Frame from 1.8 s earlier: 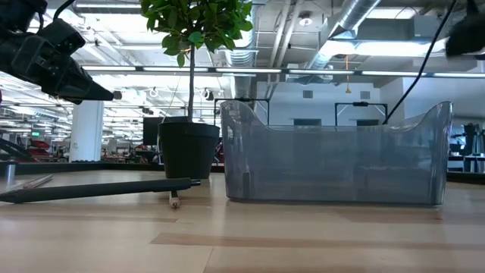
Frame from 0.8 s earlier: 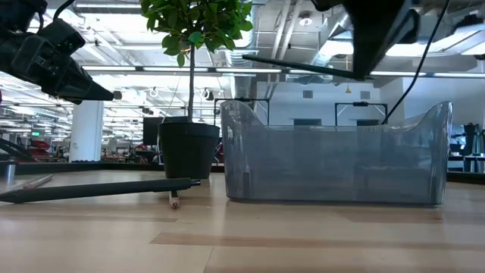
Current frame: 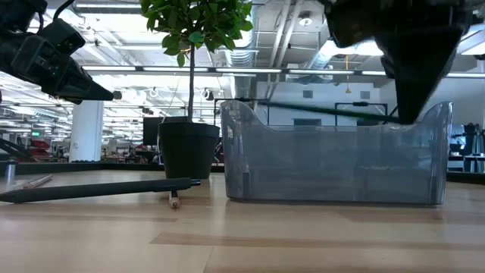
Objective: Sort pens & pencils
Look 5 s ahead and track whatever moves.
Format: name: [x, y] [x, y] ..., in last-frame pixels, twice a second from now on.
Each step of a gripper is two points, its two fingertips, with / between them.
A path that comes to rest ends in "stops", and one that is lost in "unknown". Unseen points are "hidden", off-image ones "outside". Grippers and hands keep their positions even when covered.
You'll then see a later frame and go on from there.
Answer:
green pencil: [336, 112] [331, 121] [333, 144] [335, 166] [336, 189] stops
translucent grey plastic bin: [336, 158] [336, 158] [340, 158] [345, 158] [349, 159] stops
robot's left gripper: [111, 99]/[111, 99] [111, 99]/[111, 99] [111, 99]/[111, 99] [111, 99]/[111, 99] [111, 100]/[111, 100] [112, 99]/[112, 99] [112, 99]/[112, 99] [112, 99]/[112, 99] [112, 100]/[112, 100] [110, 87]/[110, 87] [94, 50]/[94, 50]
robot's right gripper: [405, 120]/[405, 122] [392, 130]/[393, 132] [395, 130]/[397, 133] [399, 180]/[400, 181] [385, 173]/[388, 174] [319, 98]/[329, 106] [241, 28]/[250, 50] [204, 25]/[218, 47] [200, 29]/[207, 46] [221, 31]/[225, 43] [284, 28]/[287, 34]

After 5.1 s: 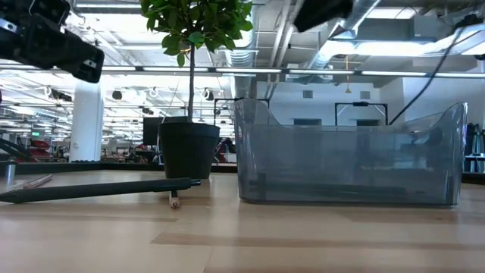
robot's left gripper: [95, 50]/[95, 50] [97, 41]/[97, 41] [98, 41]/[89, 36] [109, 38]/[87, 24] [101, 46]/[77, 31] [67, 42]/[39, 21] [58, 63]/[15, 36] [70, 80]/[37, 56] [122, 93]/[112, 73] [142, 110]/[135, 92] [140, 128]/[135, 114]
robot's right gripper: [294, 24]/[298, 31] [344, 49]/[348, 58] [342, 61]/[347, 68] [342, 59]/[346, 67] [341, 59]/[346, 67] [344, 64]/[348, 71] [348, 71]/[352, 77] [349, 72]/[352, 78] [350, 74]/[353, 80] [355, 82]/[358, 86] [358, 85]/[360, 89]

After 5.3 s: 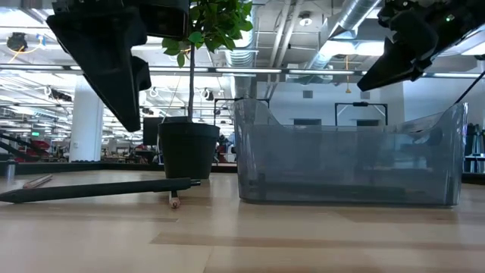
black pen: [99, 190] [99, 190] [99, 190] [99, 189] [102, 189] [116, 166] [148, 110] [196, 49] hidden hidden hidden
robot's left gripper: [138, 130]/[133, 119] [131, 167]/[125, 161] [141, 179]/[138, 178] [139, 194]/[136, 194] [139, 204]/[138, 205] [135, 197]/[134, 197] [177, 109]/[177, 109] outside outside outside outside
robot's right gripper: [358, 86]/[360, 89] [358, 85]/[360, 89] [358, 86]/[360, 89] [359, 87]/[361, 90] [359, 87]/[361, 90] [359, 87]/[361, 90] [358, 85]/[360, 89] [336, 44]/[339, 55] outside/[308, 10] outside outside

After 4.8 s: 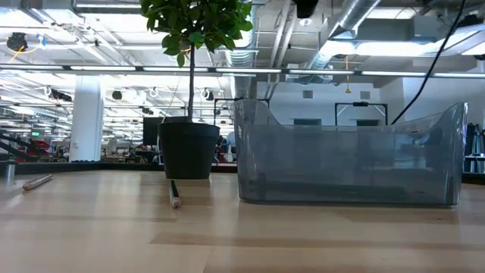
black pen: hidden hidden hidden hidden [288, 50] [297, 79] [305, 111] [312, 141] [318, 171] hidden hidden
robot's left gripper: outside outside outside outside [186, 4]/outside [135, 59]/[130, 58] [124, 66]/[119, 66] [124, 66]/[119, 66] [124, 66]/[119, 66] [126, 65]/[122, 65] [118, 72]/[113, 74]
robot's right gripper: outside outside outside outside [274, 43]/[275, 46] [304, 97]/[305, 98] [320, 134]/[320, 135] [322, 168]/[321, 167] [317, 172]/[317, 171] [294, 137]/[294, 138] outside/[291, 1]

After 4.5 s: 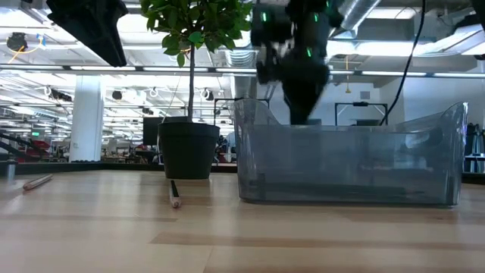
red pencil: [38, 182] [38, 182] [38, 182] [38, 182] [38, 182] [38, 182] [38, 182] [38, 182] [38, 182] [42, 183] [59, 182]
robot's left gripper: [126, 65]/[122, 65] [118, 72]/[113, 74] [78, 112]/[70, 116] [67, 116]/[56, 119] [66, 116]/[43, 121] [49, 129]/[15, 133] [57, 111]/[18, 107] [50, 135]/[16, 138] [41, 154]/[10, 155] [26, 190]/outside [75, 182]/[54, 186]
robot's right gripper: [294, 137]/[294, 138] outside/[291, 1] outside outside outside outside outside outside outside stops

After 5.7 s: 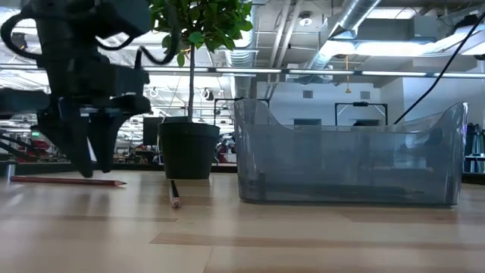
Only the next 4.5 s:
red pencil: [67, 181] [67, 181] [67, 181] [68, 181] [69, 181] [70, 181] [78, 178] [101, 144] [166, 69] [230, 39]
robot's left gripper: [109, 174]/[94, 178] [117, 171]/[103, 173] [114, 183]/[100, 185] [108, 196]/[98, 198] [107, 197]/[105, 197] [108, 195]/[107, 196] [121, 182]/[121, 182] [132, 155]/[131, 155] [202, 44]/[201, 44] outside
robot's right gripper: outside outside outside/[328, 1] outside/[329, 2] outside/[328, 2] outside/[329, 2] outside/[329, 2] outside/[329, 3] [339, 1]/[337, 10] outside

